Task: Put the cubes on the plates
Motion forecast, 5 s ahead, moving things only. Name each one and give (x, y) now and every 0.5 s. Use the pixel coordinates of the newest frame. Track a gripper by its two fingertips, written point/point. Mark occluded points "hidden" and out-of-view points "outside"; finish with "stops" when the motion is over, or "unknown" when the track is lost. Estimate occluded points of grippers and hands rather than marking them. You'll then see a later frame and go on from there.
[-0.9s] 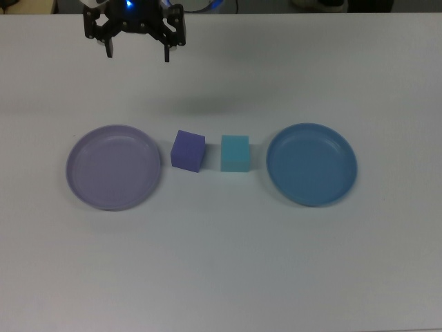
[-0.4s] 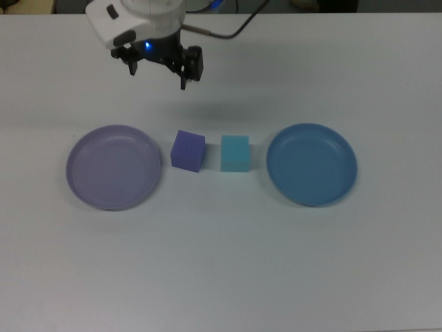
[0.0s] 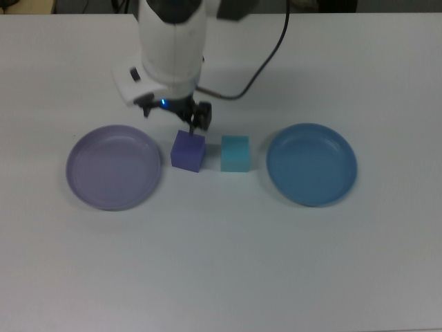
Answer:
purple cube: (189, 151) (190, 150) (189, 150) (186, 150) (164, 154) (121, 155) (119, 163) stops
gripper: (149, 113)/(190, 129) (159, 151)/(198, 164) (169, 148)/(207, 159) (175, 151)/(201, 157) (150, 152)/(177, 161) (107, 154)/(132, 164) (96, 154)/(134, 171) (151, 148)/(192, 156) (213, 141)/(254, 142) (232, 136)/(271, 136) (223, 139)/(262, 140)

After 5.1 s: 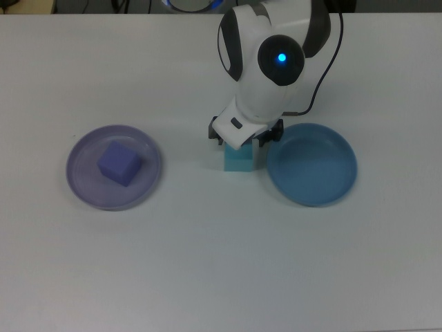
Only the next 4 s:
light blue cube: (238, 153) (232, 158) (268, 151) (298, 150) stops
gripper: (222, 142)/(260, 143) (213, 148)/(238, 151) (246, 141)/(271, 142) (287, 140)/(312, 139) (282, 132)/(325, 129) (194, 58)/(245, 63) (160, 51)/(210, 57) (155, 48)/(206, 55) (147, 40)/(199, 47)

